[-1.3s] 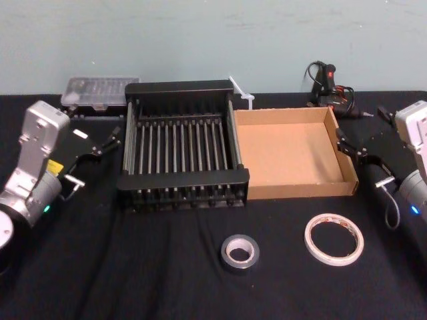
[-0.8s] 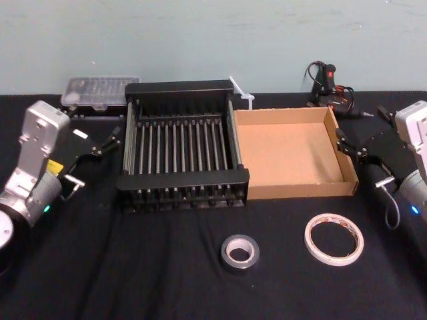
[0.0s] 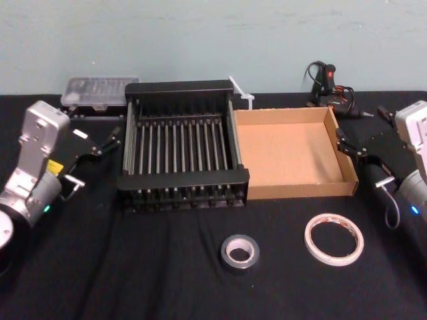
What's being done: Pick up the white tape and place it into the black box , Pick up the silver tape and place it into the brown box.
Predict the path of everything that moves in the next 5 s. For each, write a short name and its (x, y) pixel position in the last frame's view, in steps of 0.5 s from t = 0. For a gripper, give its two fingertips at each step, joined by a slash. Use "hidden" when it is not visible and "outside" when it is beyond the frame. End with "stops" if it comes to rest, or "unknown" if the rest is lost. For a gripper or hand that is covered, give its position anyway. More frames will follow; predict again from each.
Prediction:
robot's right gripper: (339, 129)/(378, 110) (338, 127)/(377, 108) (346, 124)/(387, 105) (358, 143)/(400, 121) (355, 182)/(393, 158) (347, 209)/(382, 186) (339, 223)/(372, 203) (333, 227)/(365, 209) (329, 229)/(360, 211) stops

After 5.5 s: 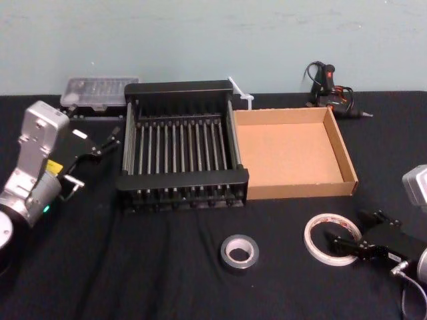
white tape roll: (333, 239) (333, 239) (330, 241) (328, 241) (324, 236) (312, 202) (299, 175) (284, 153) (258, 143) (232, 138) (211, 137)
robot's right gripper: (330, 232)/(360, 214) (335, 228)/(353, 217) (344, 224)/(349, 222) (345, 224)/(348, 222) (338, 218)/(341, 216) (326, 183)/(329, 181) (314, 157)/(318, 155) (301, 134)/(305, 132) (273, 125)/(277, 122) (248, 118)/(252, 116) (227, 117)/(230, 114)

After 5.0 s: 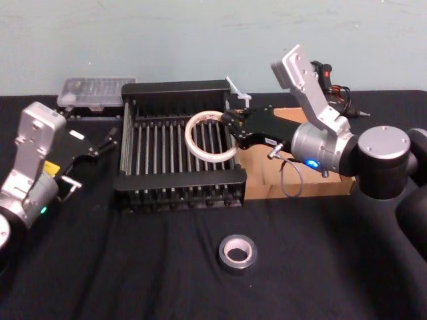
white tape roll: (211, 137) (203, 135) (204, 161) stops
robot's right gripper: (227, 117)/(230, 114) (217, 115)/(220, 113) (216, 117)/(222, 112) (209, 122)/(227, 106) (205, 126)/(232, 103) (218, 121)/(246, 97) (250, 148)/(278, 121) (252, 197)/(278, 166) (242, 223)/(266, 191) (241, 241)/(263, 210) (238, 248)/(259, 217)

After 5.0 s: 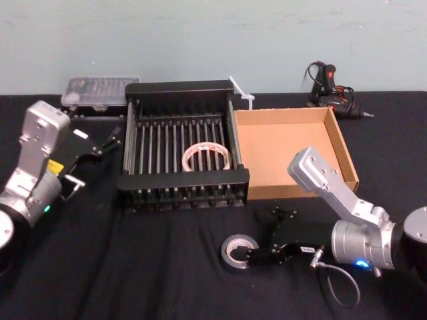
silver tape roll: (240, 254) (240, 254) (240, 254) (240, 254) (241, 253) (244, 253) (247, 247) (263, 218) (286, 176) (297, 153) (301, 147)
robot's right gripper: (238, 248)/(259, 217) (237, 251)/(257, 220) (236, 252)/(257, 221) (238, 249)/(256, 223) (243, 241)/(251, 229) (247, 238)/(250, 233) (247, 236)/(251, 231) (267, 205)/(271, 200) (295, 161)/(300, 158) (306, 140)/(311, 137) (308, 135)/(313, 133)

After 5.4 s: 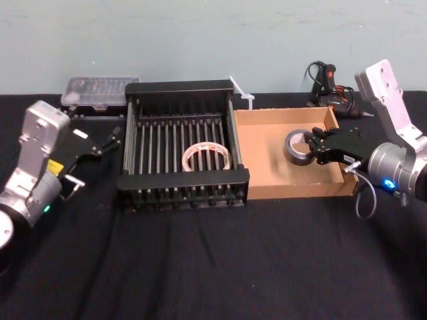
silver tape roll: (301, 147) (300, 155) (299, 162) stops
robot's right gripper: (307, 135)/(313, 133) (300, 138)/(316, 130) (293, 142)/(323, 127) (293, 140)/(325, 123) (307, 119)/(345, 98) (322, 129)/(363, 109) stops

